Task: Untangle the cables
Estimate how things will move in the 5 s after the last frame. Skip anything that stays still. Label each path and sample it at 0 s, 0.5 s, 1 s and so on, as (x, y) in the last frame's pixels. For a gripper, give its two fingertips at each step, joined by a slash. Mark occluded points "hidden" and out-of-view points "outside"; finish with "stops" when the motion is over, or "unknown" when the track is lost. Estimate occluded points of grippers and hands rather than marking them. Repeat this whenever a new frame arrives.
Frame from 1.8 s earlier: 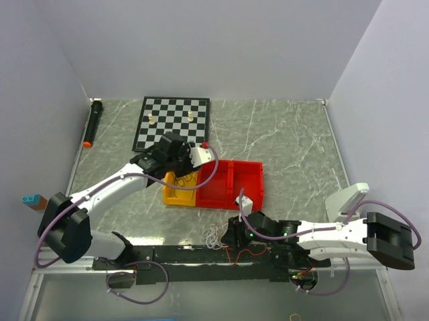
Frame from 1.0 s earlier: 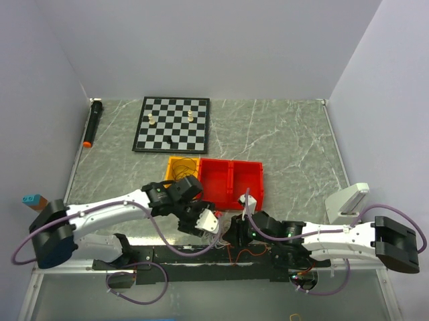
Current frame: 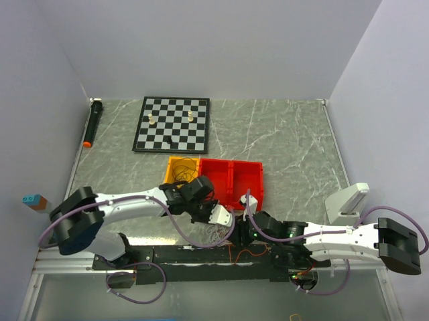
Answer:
white cable: (214, 234) (210, 212) (209, 186) (212, 168) (217, 180) (214, 179) stops
white cable: (217, 236) (220, 227) (217, 233) (224, 230) (229, 229) (230, 230) (231, 230) (231, 230) (231, 224) (227, 204) (221, 179)
orange cable: (232, 241) (232, 239) (233, 240) (233, 234) (236, 234) stops
robot's left gripper: (213, 220)/(213, 220) (201, 197)/(201, 197) (192, 168)/(192, 168) (196, 151)/(196, 151) (215, 163)/(215, 163) (211, 153)/(215, 172) (220, 195)/(214, 219) (221, 214)/(216, 238) (222, 218)/(222, 222) (218, 211)/(218, 211) (213, 152)/(213, 152)
robot's right gripper: (225, 236)/(232, 233) (227, 236)/(234, 232) (229, 237)/(230, 236) (227, 231)/(227, 231) (233, 229)/(233, 229) (235, 230)/(236, 230) (236, 231)/(236, 231) (233, 229)/(233, 229) (232, 227)/(232, 227) (233, 228)/(234, 228) (234, 232)/(234, 232)

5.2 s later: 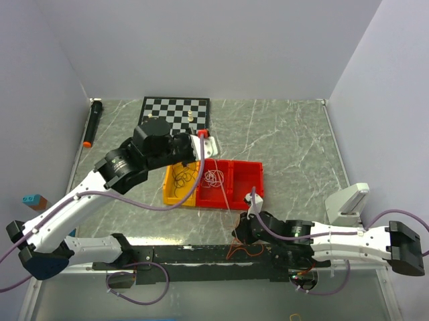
white cable: (218, 169) (193, 73) (199, 117) (226, 169) (224, 173) (217, 177) (215, 181) (214, 189) stops
robot's left gripper: (211, 143)/(211, 143) (185, 65)/(185, 65) (196, 90)/(196, 90) (212, 131)/(212, 131) (216, 145)/(216, 145) (209, 156)/(209, 156) (211, 161)/(211, 162) (210, 177)/(211, 183) (216, 161)/(223, 186) (223, 213)/(214, 235) (230, 218)/(219, 233)
robot's right gripper: (233, 233)/(233, 233) (229, 238)/(240, 234) (231, 233)/(233, 232) (232, 232)/(232, 231) (234, 231)/(234, 231) (235, 231)/(235, 230) (236, 232)/(236, 231) (236, 230)/(237, 230) (239, 229)/(240, 229) (244, 229)/(253, 229) (246, 231)/(255, 231)

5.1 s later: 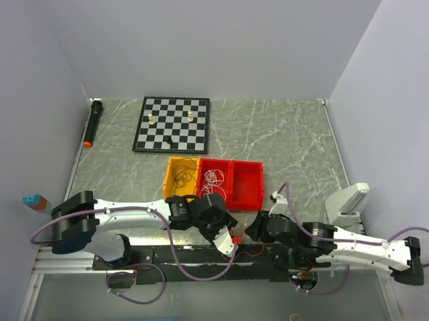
orange cable: (234, 233) (233, 232) (231, 234) (230, 238) (235, 235) (237, 237) (239, 238) (239, 241) (238, 242) (234, 231) (228, 198)
orange cable: (242, 252) (242, 252) (241, 252) (237, 250) (242, 247) (244, 245) (247, 245) (246, 248) (244, 249) (243, 240) (238, 215)
robot's left gripper: (230, 220)/(221, 233) (226, 229)/(226, 229) (222, 227)/(221, 228) (237, 202)/(236, 221) (235, 214)/(235, 220) (231, 215)/(230, 229) (226, 223)/(224, 238) (226, 222)/(225, 236) (229, 228)/(229, 232) (220, 225)/(220, 225) (212, 182)/(212, 182)
robot's right gripper: (246, 231)/(254, 231) (243, 231)/(246, 230) (242, 229)/(242, 229) (240, 232)/(240, 232) (245, 225)/(245, 225) (250, 224)/(250, 224) (250, 223)/(250, 223) (248, 230)/(248, 230) (249, 230)/(249, 230) (253, 225)/(253, 225) (260, 213)/(260, 213)

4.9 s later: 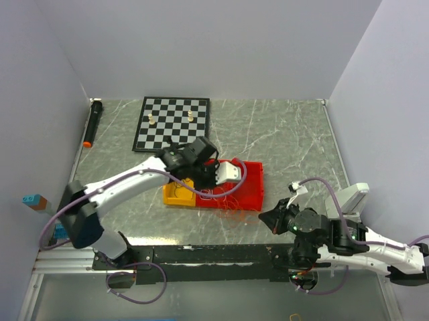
orange cable: (229, 204) (210, 172) (147, 122) (54, 82) (69, 89) (121, 110) (131, 118) (134, 120) (135, 123) (150, 133) (177, 145)
orange cable: (238, 217) (238, 217) (238, 234) (229, 239) (230, 216) (235, 184) (250, 161) (250, 169) (246, 182) (246, 190) (246, 191)
robot's left gripper: (214, 190)/(214, 190) (194, 133)/(194, 133) (121, 74)/(121, 74) outside (39, 38)/(39, 38) (108, 75)/(108, 75) (107, 80)/(107, 80) (114, 83)/(114, 83) (117, 85)/(117, 85) (134, 99)/(134, 99) (173, 123)/(173, 123)
robot's right gripper: (259, 215)/(259, 215) (254, 219)/(254, 219) (248, 230)/(248, 230) (250, 239)/(250, 239) (248, 234)/(248, 234) (243, 181)/(243, 181) (259, 153)/(259, 153) (253, 164)/(253, 164) (251, 167)/(251, 167) (236, 175)/(247, 174) (221, 174)/(233, 165)

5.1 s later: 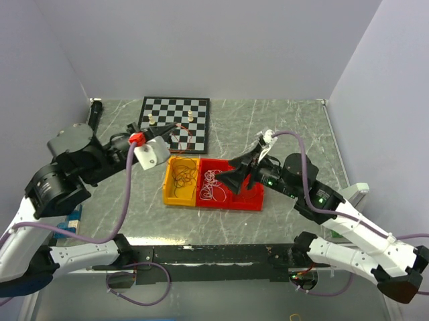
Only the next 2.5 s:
orange cable: (182, 147) (187, 145) (205, 156) (237, 172) (245, 189) (245, 191)
robot's left gripper: (178, 125)/(178, 125) (184, 128)/(184, 128) (173, 121)/(178, 132) (159, 104)/(180, 132) (143, 110)/(167, 130) (146, 115)/(169, 130)
robot's right gripper: (215, 175)/(227, 162) (177, 175)/(189, 156) (192, 165)/(192, 165) (230, 173)/(230, 173) (239, 185)/(249, 185) (233, 180)/(254, 181)

